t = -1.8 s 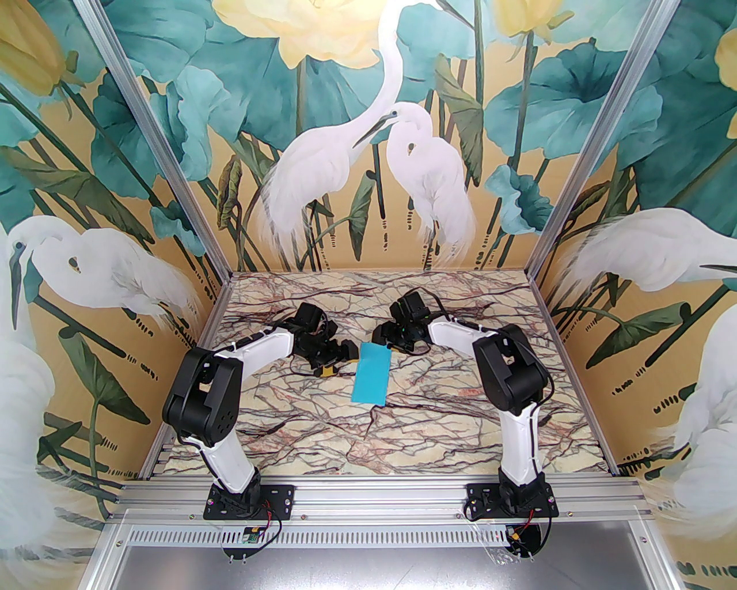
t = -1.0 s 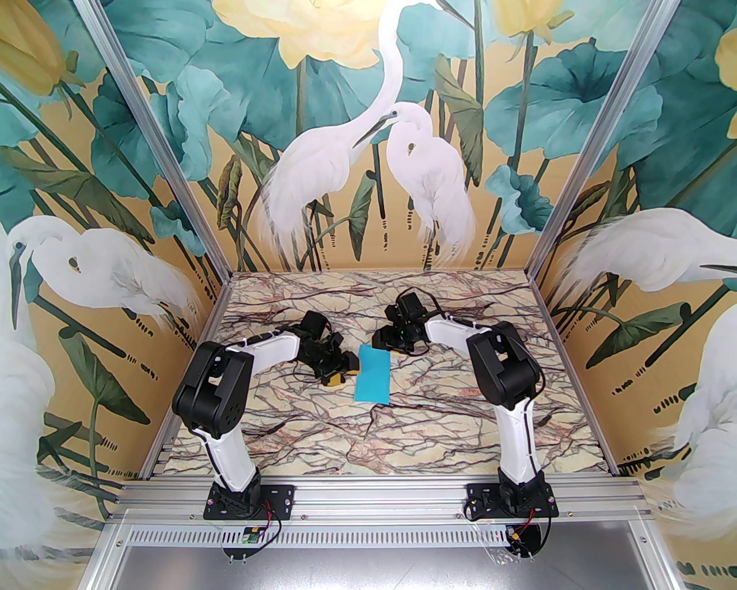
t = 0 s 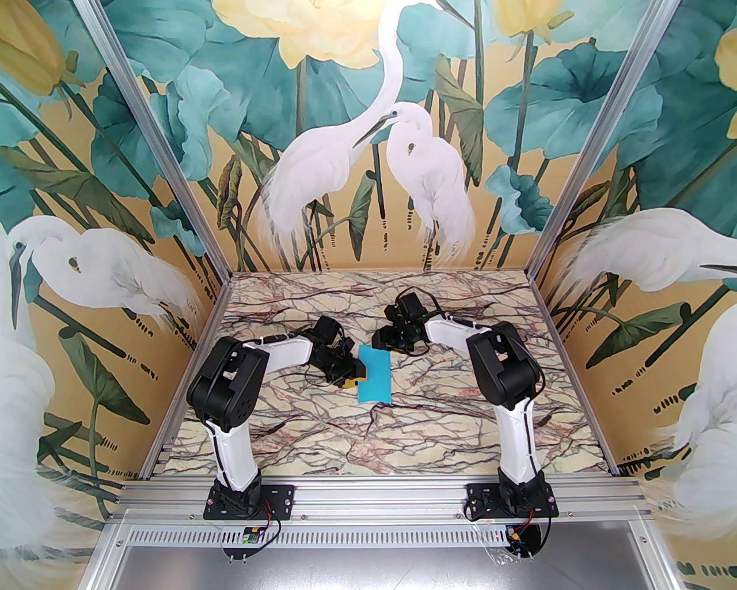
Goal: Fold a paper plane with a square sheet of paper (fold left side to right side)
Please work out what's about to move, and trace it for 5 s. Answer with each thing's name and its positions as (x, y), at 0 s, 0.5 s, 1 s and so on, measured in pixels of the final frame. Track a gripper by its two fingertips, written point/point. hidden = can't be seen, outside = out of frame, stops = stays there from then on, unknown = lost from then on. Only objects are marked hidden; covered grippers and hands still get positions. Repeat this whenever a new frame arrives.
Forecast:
left gripper: (366, 379)/(365, 381) (364, 381)/(364, 383) (362, 382)/(362, 384) (361, 383)/(361, 385) (361, 383)/(361, 386) (362, 383)/(362, 385) (363, 382)/(363, 385) (363, 382)/(363, 384) (363, 381)/(363, 384) (358, 369)/(360, 377) (362, 356)/(363, 364)
right gripper: (373, 346)/(375, 349) (372, 346)/(374, 349) (371, 347)/(373, 349) (371, 347)/(373, 349) (372, 355)/(375, 360) (376, 376)/(380, 389) (376, 390)/(380, 407) (372, 394)/(375, 411) (368, 399)/(370, 415) (369, 394)/(374, 407) (370, 390)/(377, 401)

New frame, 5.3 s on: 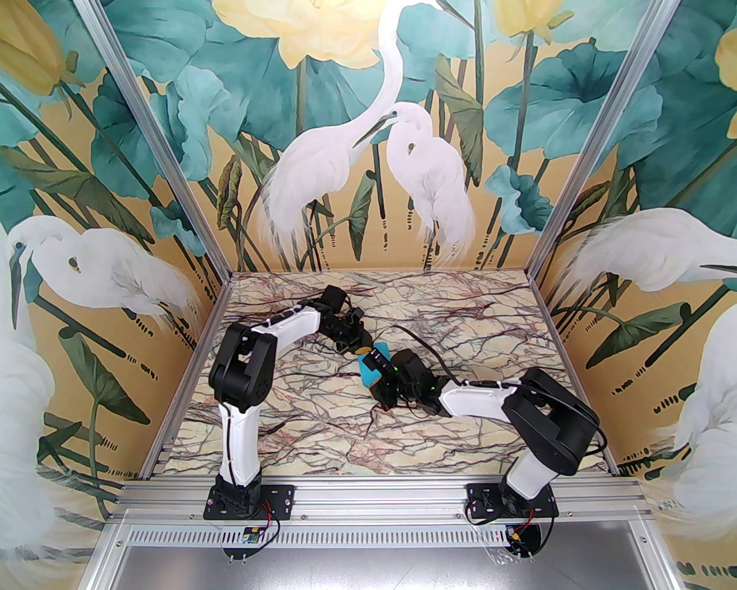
left gripper: (372, 348)/(370, 353) (375, 360)/(372, 362) (377, 362)/(374, 364) (377, 362)/(374, 364) (377, 362)/(374, 364) (377, 363)/(375, 366) (378, 365)/(376, 368) (379, 368)/(377, 371) (378, 373)/(376, 376) stops
right gripper: (371, 388)/(379, 400) (376, 384)/(382, 393) (384, 377)/(389, 386) (388, 373)/(391, 380) stops

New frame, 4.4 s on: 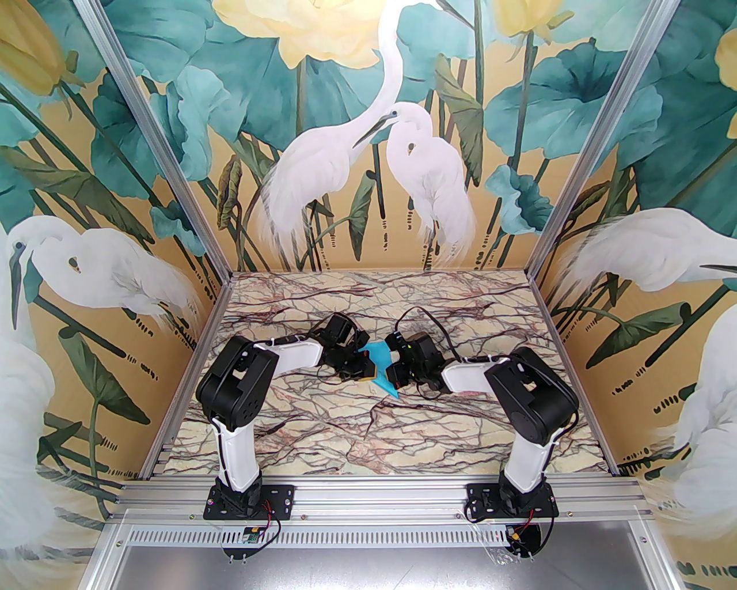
right gripper: (388, 375)/(390, 379) (390, 371)/(393, 376) (393, 368)/(395, 373) (383, 377)/(385, 382) (373, 386)/(375, 391) (376, 387)/(378, 392) (378, 389)/(381, 393) (382, 391)/(384, 396) (386, 394)/(388, 399) stops

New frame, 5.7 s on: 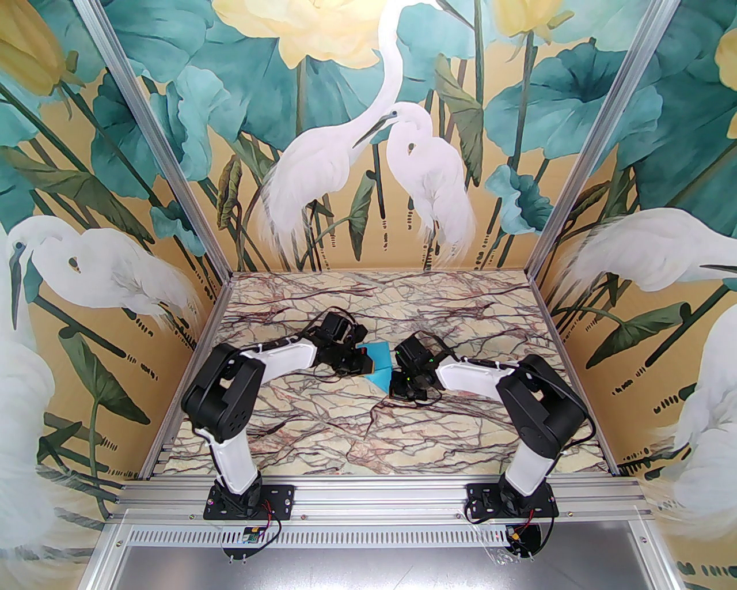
left gripper: (374, 370)/(372, 373) (386, 381)/(383, 385) (386, 384)/(383, 387) (385, 385)/(383, 389) (385, 387)/(382, 391) (368, 373)/(366, 376) (356, 354)/(355, 358) (354, 341)/(353, 345) (360, 351)/(359, 356) (367, 361)/(366, 367) (374, 366)/(373, 372)
right gripper: (389, 393)/(391, 398) (389, 393)/(391, 398) (389, 393)/(391, 398) (389, 393)/(391, 398) (389, 393)/(391, 398) (389, 393)/(391, 398) (388, 384)/(390, 388) (387, 370)/(388, 374) (390, 369)/(391, 373) stops

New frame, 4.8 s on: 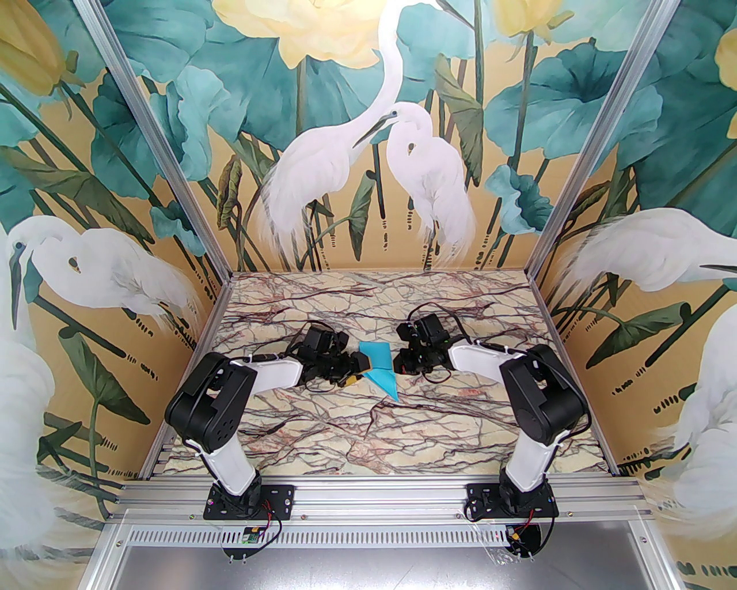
left gripper: (371, 368)/(370, 373) (379, 364)/(378, 370) (377, 364)/(377, 368) (379, 357)/(378, 361) (379, 357)/(378, 361) (378, 357)/(377, 360) (378, 356)/(377, 360) (375, 356)/(374, 360) (360, 354)/(362, 360) (357, 361)/(362, 372) (368, 363)/(369, 371)
right gripper: (394, 368)/(395, 372) (393, 365)/(394, 370) (387, 387)/(391, 396) (380, 392)/(387, 403) stops

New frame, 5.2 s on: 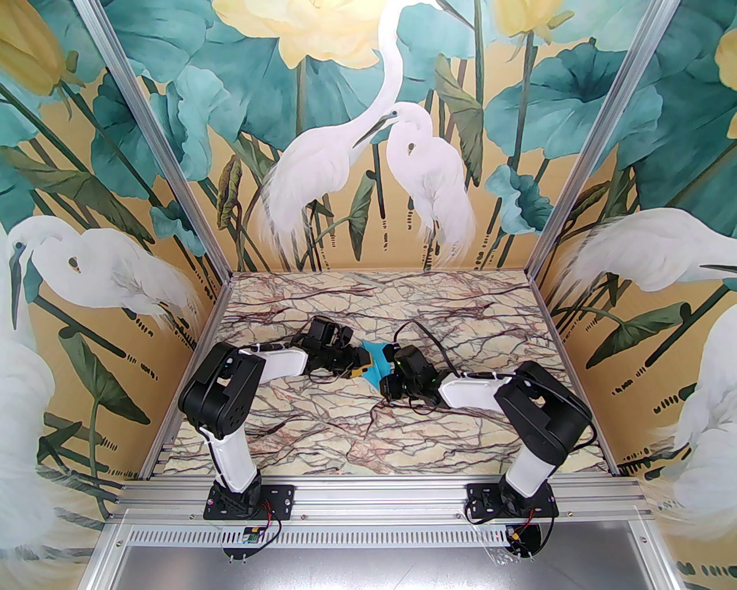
right gripper: (382, 392)/(387, 400) (379, 390)/(384, 398) (376, 388)/(381, 397) (373, 388)/(379, 396) (375, 393)/(380, 400) (375, 394)/(380, 400) (375, 391)/(380, 399) (380, 381)/(383, 388) (385, 371)/(388, 377) stops

